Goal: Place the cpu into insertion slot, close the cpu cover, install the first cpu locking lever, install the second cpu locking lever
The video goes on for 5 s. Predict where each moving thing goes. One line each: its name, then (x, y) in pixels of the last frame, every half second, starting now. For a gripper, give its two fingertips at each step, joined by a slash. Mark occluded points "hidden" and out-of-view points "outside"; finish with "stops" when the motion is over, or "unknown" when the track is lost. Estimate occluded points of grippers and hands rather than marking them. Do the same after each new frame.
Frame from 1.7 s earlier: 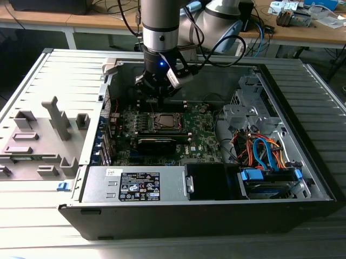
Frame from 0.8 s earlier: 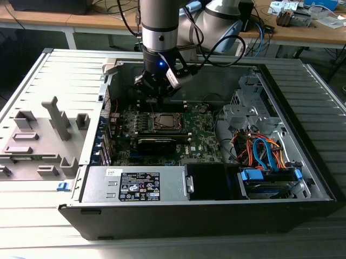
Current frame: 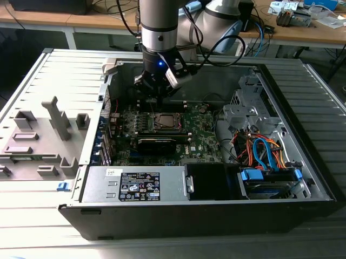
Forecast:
gripper: (160, 107)/(159, 107) (158, 107)/(158, 107) (157, 107)/(156, 107) (156, 107)/(156, 107) (156, 106)/(156, 106) (156, 106)/(155, 106) (155, 106)/(154, 106) (154, 106)/(153, 106) stops

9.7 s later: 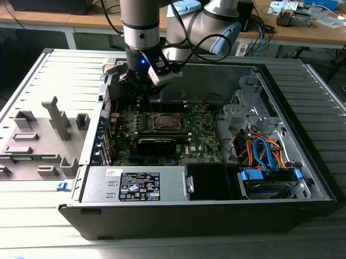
gripper: (146, 105)/(146, 105) (146, 105)/(145, 105) (145, 105)/(145, 105) (144, 103)/(144, 103) (144, 102)/(144, 102) (144, 100)/(144, 100) stops

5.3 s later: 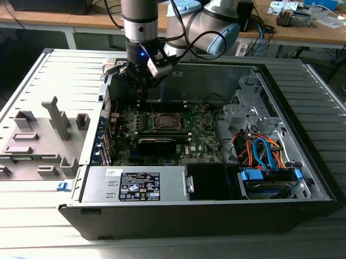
metal cpu locking lever: (152, 108) (152, 108) (153, 107) (153, 107) (153, 107) (154, 107) (156, 107) (158, 107) (161, 107) stops
gripper: (146, 98)/(145, 98) (147, 98)/(146, 98) (148, 98)/(147, 98) (149, 98)/(148, 98) (150, 98)/(149, 98) (151, 98)/(151, 98) (152, 98)/(151, 98) (153, 98)/(152, 98) stops

